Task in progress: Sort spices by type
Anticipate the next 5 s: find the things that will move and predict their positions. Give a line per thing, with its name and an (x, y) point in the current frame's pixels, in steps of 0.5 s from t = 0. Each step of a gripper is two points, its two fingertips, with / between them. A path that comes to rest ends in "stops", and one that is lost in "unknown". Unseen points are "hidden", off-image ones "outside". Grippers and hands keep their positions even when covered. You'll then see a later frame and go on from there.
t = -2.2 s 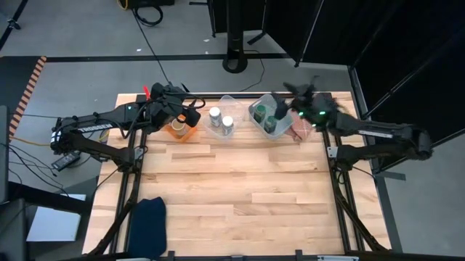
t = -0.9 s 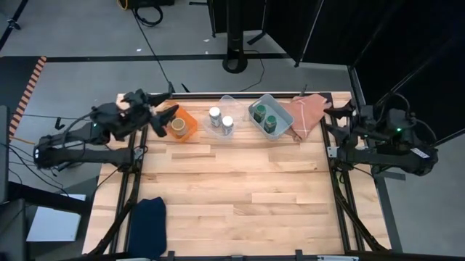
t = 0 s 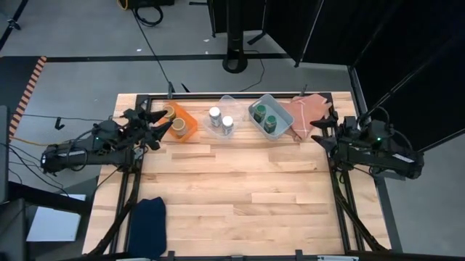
robot's left gripper: (168, 111)/(173, 121) (176, 129)/(175, 141) (171, 143)/(164, 157) (178, 146)/(172, 159) (180, 144)/(177, 157) (174, 141)/(169, 155) (171, 141)/(164, 155) (172, 141)/(168, 156) (176, 142)/(172, 158) (172, 137)/(168, 153) (173, 145)/(168, 162)
robot's right gripper: (311, 136)/(310, 123) (305, 143)/(301, 130) (300, 146)/(296, 134) (297, 148)/(293, 136) (293, 148)/(291, 137) (291, 151)/(289, 140) stops

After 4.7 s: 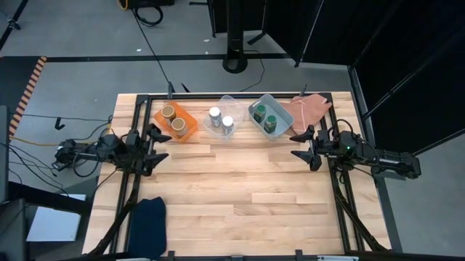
robot's left gripper: (172, 138)/(168, 154) (173, 147)/(168, 164) (172, 150)/(167, 169) stops

